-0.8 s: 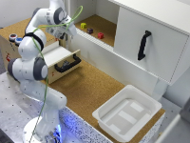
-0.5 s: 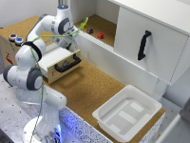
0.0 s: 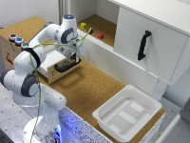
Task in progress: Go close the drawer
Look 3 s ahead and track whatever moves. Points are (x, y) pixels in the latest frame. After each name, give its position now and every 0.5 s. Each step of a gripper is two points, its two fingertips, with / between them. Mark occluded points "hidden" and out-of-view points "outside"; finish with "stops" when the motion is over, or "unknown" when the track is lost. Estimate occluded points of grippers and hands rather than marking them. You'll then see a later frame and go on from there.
wooden drawer with black handle: (59, 63) (59, 63) (59, 63) (59, 63) (56, 61) (52, 58) (49, 56)
gripper: (78, 57)/(70, 52) (80, 66)/(72, 61) (80, 68)/(76, 66) (77, 66)/(77, 66) (72, 63)/(72, 63) (66, 60)/(66, 60) (61, 55)/(61, 55)

